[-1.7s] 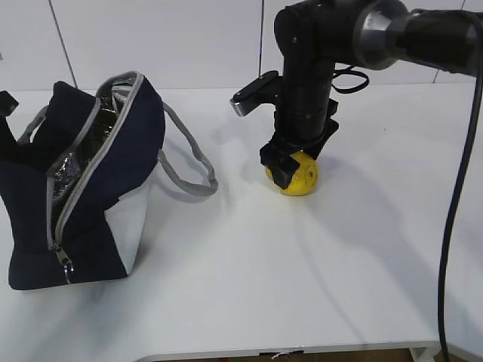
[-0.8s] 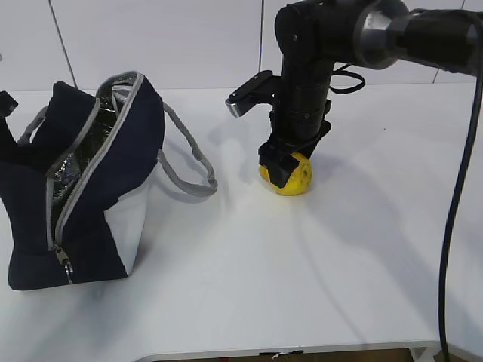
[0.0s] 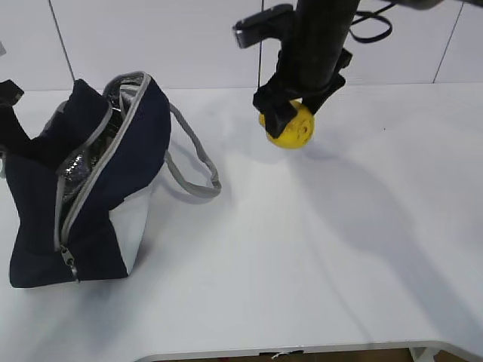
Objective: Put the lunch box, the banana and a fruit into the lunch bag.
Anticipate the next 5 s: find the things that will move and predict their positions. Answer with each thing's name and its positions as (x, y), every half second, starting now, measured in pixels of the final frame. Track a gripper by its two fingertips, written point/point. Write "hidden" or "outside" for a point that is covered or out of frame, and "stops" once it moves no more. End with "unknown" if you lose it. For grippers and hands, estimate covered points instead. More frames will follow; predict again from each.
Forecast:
yellow fruit: (290, 125) (247, 130) (204, 135) (184, 141) (194, 149) (203, 158) (207, 161) (207, 161) (207, 162) (205, 159) (233, 136)
navy lunch bag: (87, 185) (104, 177) (120, 169) (131, 165) (133, 165) (135, 166) (136, 166) (136, 166) (136, 166) (138, 164) (183, 143)
green lunch box: hidden hidden hidden (155, 177) (157, 176) (158, 175) (158, 175) (158, 175) (158, 175) (158, 173) (192, 159)
robot's left gripper: (32, 159)/(33, 159) (72, 125)/(72, 124) (84, 106)/(84, 106) (84, 106)/(84, 106) (84, 106)/(84, 105) (82, 109)/(83, 109) (81, 111)/(81, 111) (80, 113)/(80, 113) (80, 113)/(80, 113) (80, 114)/(80, 113) (121, 85)/(122, 84)
robot's right gripper: (274, 133)/(304, 114) (216, 87)/(254, 85) (174, 118)/(212, 122) (160, 124)/(200, 130) (201, 86)/(240, 80) (231, 100)/(265, 90) (228, 123)/(261, 112) (228, 135)/(260, 124) (232, 152)/(260, 143) (245, 143)/(246, 142) (267, 78)/(268, 78)

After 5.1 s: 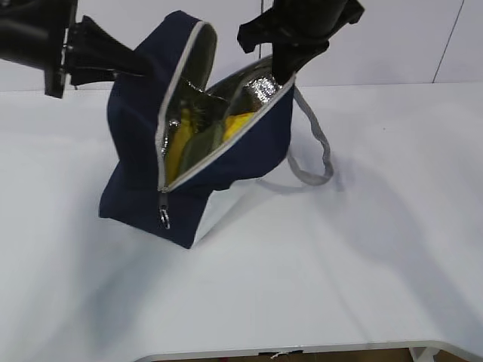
yellow fruit: (241, 130) (303, 108) (279, 150) (276, 149) hidden hidden hidden hidden hidden hidden hidden
navy lunch bag: (196, 137) (264, 123) (247, 150) (257, 146) (271, 148) stops
green lunch box: (202, 155) (269, 146) (246, 168) (246, 164) hidden hidden hidden hidden hidden hidden hidden
robot's left gripper: (148, 71)/(148, 71) (206, 46)/(206, 45) (205, 103)/(205, 102) (230, 65)/(230, 64) (239, 96)/(239, 95) (238, 103)/(241, 88) (212, 84)/(215, 61) (183, 100)/(190, 80) (160, 104)/(167, 86) stops
robot's right gripper: (280, 76)/(281, 75) (326, 29)/(328, 28) (295, 82)/(296, 81) (331, 33)/(333, 32) (325, 66)/(326, 65) (321, 66)/(330, 60) (299, 20)/(328, 7) (305, 26)/(335, 13) (319, 19)/(349, 5) (328, 64)/(357, 49) (308, 70)/(337, 58)

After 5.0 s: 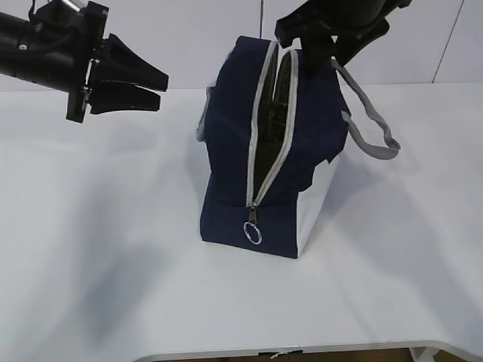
robot's left gripper: (160, 104)/(167, 87) (151, 117)/(159, 103) (80, 150)/(93, 143) (36, 142)/(51, 139) stops
robot's right gripper: (308, 72)/(337, 60) (311, 29)/(342, 17) outside (351, 41)/(387, 35) (357, 128)/(389, 115) (333, 173)/(361, 155) (306, 214)/(331, 193) (261, 253)/(282, 226) (258, 266)/(279, 245) (247, 255)/(268, 236) (241, 240)/(262, 223)

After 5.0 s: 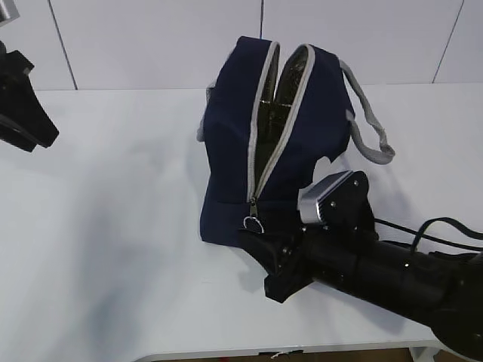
navy lunch bag: (272, 147) (272, 148) (272, 148) (272, 148) (272, 148) (273, 148) (275, 148) (275, 147) (275, 145) (271, 138) (270, 128)
robot's left gripper: (37, 142)/(52, 139) (37, 142)/(52, 139) (37, 142)/(52, 139) (37, 142)/(52, 139) (37, 142)/(52, 139) (37, 142)/(52, 139) (48, 137)/(62, 132) (54, 134)/(68, 128) (65, 129)/(79, 122) (66, 129)/(80, 122) (112, 155)/(126, 154)
robot's right gripper: (240, 240)/(261, 222) (240, 253)/(261, 236) (236, 250)/(256, 234) (236, 250)/(256, 233) (241, 244)/(254, 235) (249, 238)/(250, 237) (255, 254)/(256, 253) (257, 226)/(258, 226) (274, 175)/(275, 174) (275, 54)/(276, 54) (282, 21)/(284, 21)

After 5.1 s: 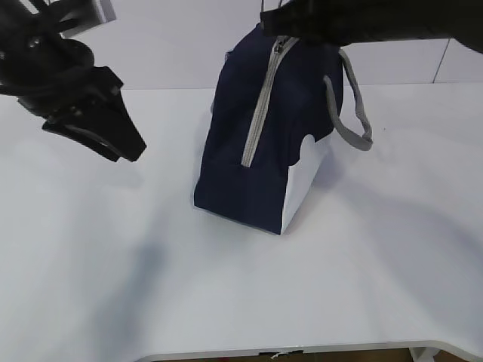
navy lunch bag: (269, 127) (272, 121) (271, 122) (268, 125) (262, 131) (257, 138) (251, 145) (248, 148) stops
robot's left gripper: (123, 153)/(139, 153) (158, 117)/(184, 120) (197, 120)/(220, 122) (234, 107)/(246, 111) (234, 120)/(234, 120) (220, 144)/(220, 144) (206, 165)/(206, 166) (201, 173)/(201, 173) (199, 177)/(199, 178) (167, 94)/(201, 91) (190, 88)/(220, 74)
robot's right gripper: (286, 18)/(287, 18) (281, 17)/(282, 17) (275, 24)/(276, 24) (272, 26)/(274, 26) (275, 25)/(276, 25) (280, 11)/(282, 11) (262, 7)/(264, 7) (270, 19)/(272, 19) (262, 34)/(263, 34) (242, 19)/(243, 19) (238, 20)/(240, 20)

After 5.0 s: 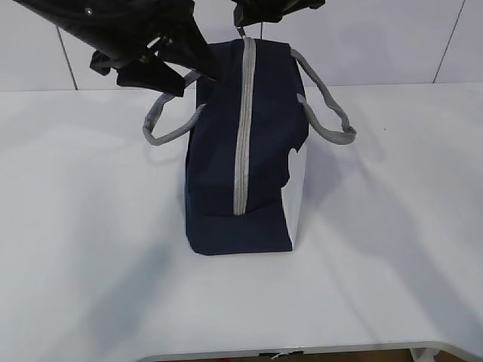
navy lunch bag: (246, 147) (246, 149) (221, 163) (205, 167) (199, 169) (198, 170) (197, 169) (184, 159) (185, 159) (182, 161) (180, 162)
robot's left gripper: (187, 85)/(218, 71) (210, 116)/(234, 104) (194, 127)/(195, 127) (168, 118)/(169, 118) (166, 114)/(167, 115) (163, 116)/(164, 116) (163, 113)/(164, 113) (154, 22)/(176, 24) (174, 61)/(197, 63) (186, 78)/(186, 78) (181, 77)/(181, 77)
robot's right gripper: (238, 20)/(240, 20) (238, 19)/(239, 19) (240, 24)/(241, 24) (250, 45)/(252, 45) (258, 78)/(259, 78) (254, 84)/(255, 84) (257, 93)/(258, 93) (253, 74)/(254, 74) (252, 75)/(253, 75) (259, 76)/(260, 76) (264, 93)/(265, 93)

